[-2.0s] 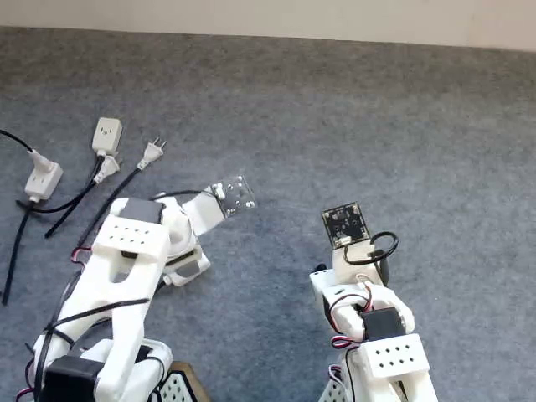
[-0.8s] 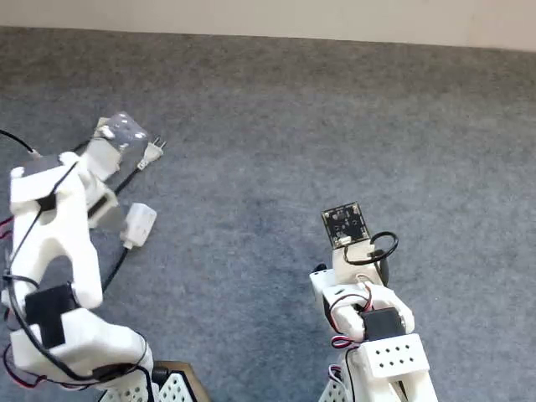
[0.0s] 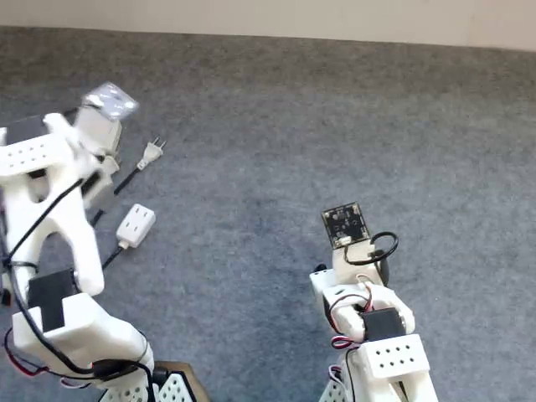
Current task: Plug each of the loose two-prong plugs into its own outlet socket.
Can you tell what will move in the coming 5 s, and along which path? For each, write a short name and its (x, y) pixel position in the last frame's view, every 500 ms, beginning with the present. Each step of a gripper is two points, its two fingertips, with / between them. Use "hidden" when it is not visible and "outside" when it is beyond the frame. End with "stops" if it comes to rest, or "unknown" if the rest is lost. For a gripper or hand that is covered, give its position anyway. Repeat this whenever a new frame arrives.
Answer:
white two-outlet socket with black cord: (136, 225) (136, 225) (134, 229) (148, 243) (203, 284) hidden (227, 287) stops
left gripper: (107, 213)/(77, 189) (164, 244)/(119, 214) (156, 248)/(120, 218) (147, 255)/(134, 229) (201, 296)/(201, 270) (218, 308)/(218, 273) (216, 314)/(208, 270) (173, 241)/(135, 204) (140, 192)/(102, 165) (135, 179)/(104, 160) (147, 173)/(132, 161)

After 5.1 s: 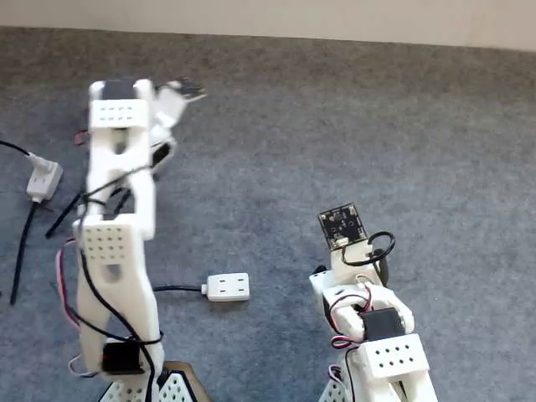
left gripper: (149, 172)/(137, 161) (154, 173)/(142, 162) (175, 178)/(163, 167) (278, 210)/(272, 194) (294, 234)/(287, 207) (277, 243)/(264, 209) (171, 231)/(144, 210) (134, 276)/(116, 271) (134, 280)/(116, 276) stops
right gripper: (319, 267)/(332, 265) (319, 267)/(332, 265) (331, 266)/(344, 265) (406, 258)/(420, 261) (412, 258)/(425, 261) (404, 254)/(417, 257) (346, 257)/(358, 251) (303, 284)/(316, 268) (290, 290)/(305, 267) (294, 293)/(306, 271) (300, 293)/(307, 273)

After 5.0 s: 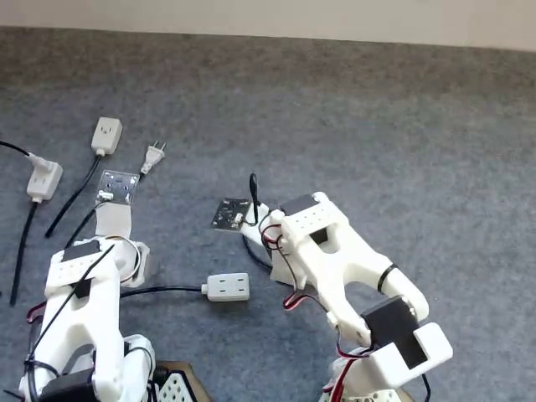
white two-prong plug with curved cord: (304, 284) (304, 284) (299, 277) hidden (260, 115) hidden hidden (258, 228) (261, 251) (252, 269) (250, 273)
left gripper: (134, 280)/(116, 276) (134, 280)/(116, 276) (134, 280)/(116, 276) (120, 246)/(100, 241) (178, 208)/(104, 183) (211, 222)/(123, 196) (234, 249)/(146, 226) (235, 251)/(147, 228) (217, 230)/(127, 223) (186, 209)/(99, 222) (164, 196)/(82, 210)
right gripper: (300, 293)/(307, 273) (301, 291)/(307, 276) (297, 283)/(303, 270) (253, 230)/(262, 220) (250, 136)/(264, 131) (249, 161)/(264, 156) (245, 218)/(258, 211) (251, 231)/(265, 224) (254, 253)/(267, 248) (245, 272)/(259, 266) (243, 275)/(256, 271)

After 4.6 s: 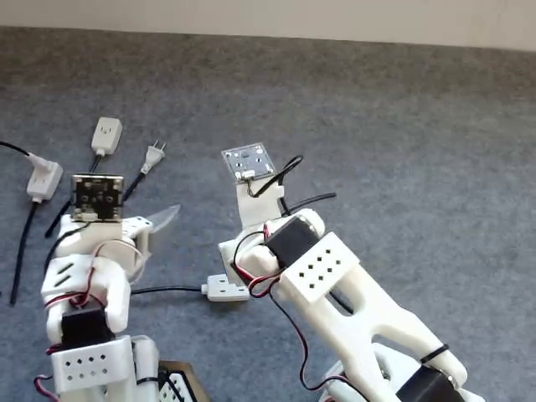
white two-outlet socket with black cord: (227, 287) (227, 287) (227, 287) (226, 288) (225, 290) (224, 291) (223, 294) (224, 298) (228, 301) stops
white two-prong plug with curved cord: (250, 272) (250, 273) (250, 275) (248, 277) (245, 279) (242, 282) (239, 285) (237, 288) (240, 288) stops
left gripper: (179, 205)/(94, 222) (160, 194)/(79, 206) (141, 183)/(64, 191) (130, 177)/(54, 182) (130, 177)/(54, 182) (130, 177)/(54, 182) (131, 178)/(54, 182) (131, 178)/(54, 182) (141, 194)/(70, 187) (173, 257)/(122, 219) (216, 309)/(190, 268)
right gripper: (243, 275)/(256, 270) (243, 276)/(256, 271) (243, 277)/(256, 272) (242, 278)/(255, 274) (239, 281)/(252, 276) (235, 283)/(248, 278) (233, 286)/(245, 281) (231, 289)/(243, 283) (239, 251)/(261, 245) (308, 236)/(335, 232) (350, 256)/(373, 254)

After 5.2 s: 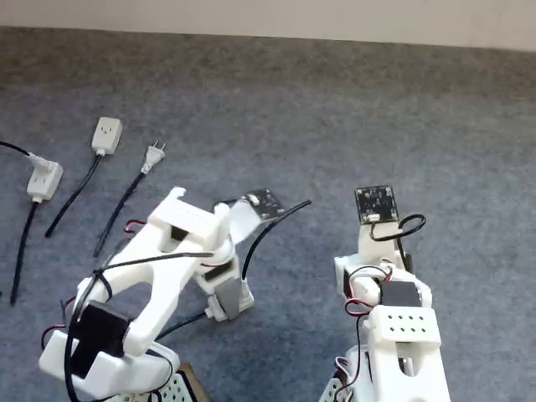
white two-outlet socket with black cord: (229, 301) (148, 272) (67, 242) (2, 220) (3, 229) stops
white single-outlet socket with black cord: (106, 137) (106, 137) (106, 137) (106, 137) (106, 137) (106, 137) hidden hidden (111, 137) (114, 136) (130, 133)
white socket and plug assembly: (44, 179) (44, 179) (44, 179) (42, 179) (31, 177) hidden (26, 176) stops
left gripper: (232, 318)/(215, 287) (153, 283)/(138, 259) (75, 248)/(62, 230) (12, 220)/(0, 207) outside (69, 120)/(39, 111) (110, 147)/(81, 132) (114, 154)/(88, 141) (116, 157)/(88, 142) (119, 155)/(95, 138) (129, 153)/(109, 135)
right gripper: (348, 268)/(368, 266) (347, 269)/(366, 267) (345, 269)/(363, 267) (344, 270)/(361, 267) (344, 270)/(361, 267) (344, 270)/(361, 267) (344, 270)/(361, 267) (344, 270)/(361, 267) (340, 272)/(356, 269) stops

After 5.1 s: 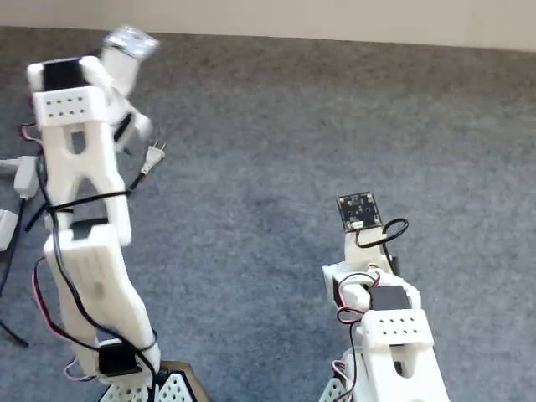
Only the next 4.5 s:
white single-outlet socket with black cord: (134, 132) (165, 190) (195, 247) (220, 294) (221, 297) (221, 298) (221, 298) (224, 305) hidden hidden
left gripper: (131, 153)/(111, 135) (155, 202)/(140, 182) (178, 250)/(169, 229) (196, 288)/(192, 266) (196, 284)/(188, 263) (200, 293)/(191, 269) (206, 311)/(200, 280) (208, 326)/(204, 288) (214, 332)/(212, 290) (215, 327)/(214, 290)

